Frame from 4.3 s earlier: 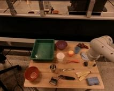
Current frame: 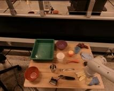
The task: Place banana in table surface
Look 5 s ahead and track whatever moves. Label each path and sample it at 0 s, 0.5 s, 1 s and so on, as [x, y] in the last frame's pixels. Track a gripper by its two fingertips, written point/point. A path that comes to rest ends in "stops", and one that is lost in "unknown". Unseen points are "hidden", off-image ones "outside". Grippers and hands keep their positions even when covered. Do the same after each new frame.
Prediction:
robot's right gripper: [87, 82]/[83, 69] [87, 84]/[83, 71] [88, 85]/[84, 71] [86, 82]/[83, 69] [85, 81]/[82, 68] [84, 80]/[81, 68] [84, 80]/[80, 68] [84, 80]/[81, 68] [84, 79]/[81, 68] [83, 77]/[82, 72] [82, 74]/[82, 73]

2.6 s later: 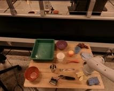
peeled yellow toy banana: [83, 75] [83, 75] [83, 75] [83, 75] [83, 75] [83, 74] [84, 73] [84, 72] [85, 71] [85, 71] [84, 72]
robot's right gripper: [84, 80]/[81, 68] [84, 80]/[81, 68] [84, 80]/[81, 68] [84, 79]/[81, 69] [83, 76]/[82, 72] [82, 74]/[82, 73] [82, 73]/[82, 72] [82, 72]/[82, 72] [83, 72]/[83, 71] [83, 71]/[83, 71] [83, 73]/[82, 69]

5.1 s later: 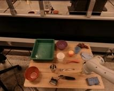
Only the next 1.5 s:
peeled yellow toy banana: [84, 72] [84, 72] [82, 74] [82, 74]
robot's right gripper: [83, 74]/[81, 69] [84, 78]/[81, 65] [84, 78]/[81, 65] [85, 80]/[82, 67]

